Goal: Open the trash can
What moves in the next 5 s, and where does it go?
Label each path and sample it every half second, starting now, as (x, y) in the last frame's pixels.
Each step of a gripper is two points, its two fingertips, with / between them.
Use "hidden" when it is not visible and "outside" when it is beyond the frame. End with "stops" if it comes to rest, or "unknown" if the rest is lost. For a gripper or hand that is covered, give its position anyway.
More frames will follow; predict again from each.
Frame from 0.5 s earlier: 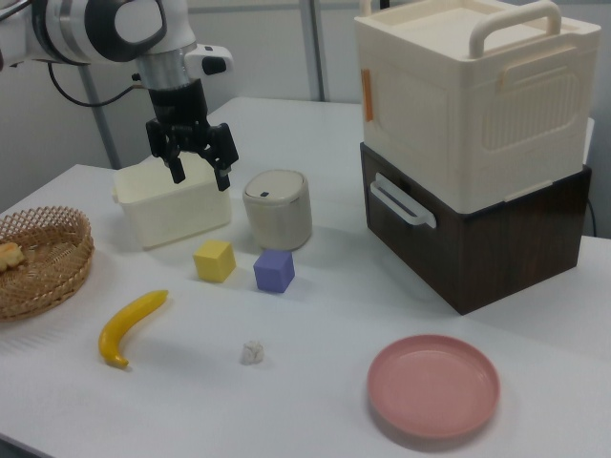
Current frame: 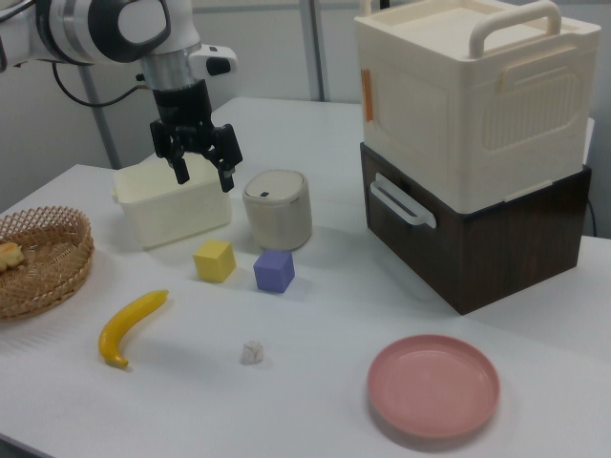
gripper: (229, 189)/(188, 183) (231, 190)/(191, 183) (231, 190)/(191, 183) (231, 190)/(191, 183) (232, 189)/(191, 182) (232, 189)/(191, 182) (229, 191)/(196, 186) (215, 193)/(211, 193) (217, 192)/(216, 192) (240, 170)/(239, 170) (261, 162)/(261, 162)

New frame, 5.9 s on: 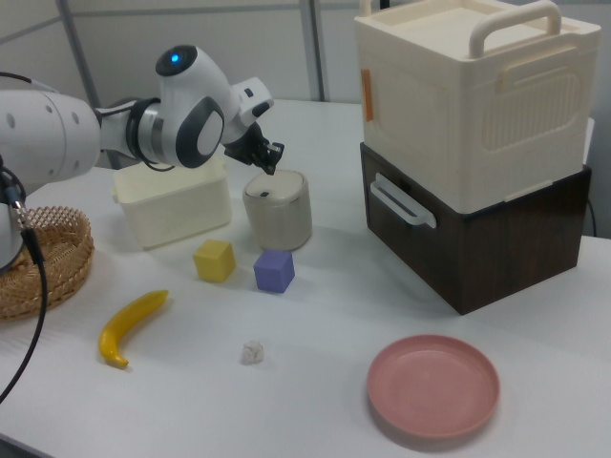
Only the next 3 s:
small beige trash can: (278, 210) (278, 210) (278, 210) (278, 206) (278, 202) stops
gripper: (273, 172)/(273, 172) (274, 185)/(274, 185) (274, 188)/(274, 188) (273, 180)/(273, 180) (259, 143)/(258, 143) (226, 147)/(226, 147) (198, 173)/(194, 173)

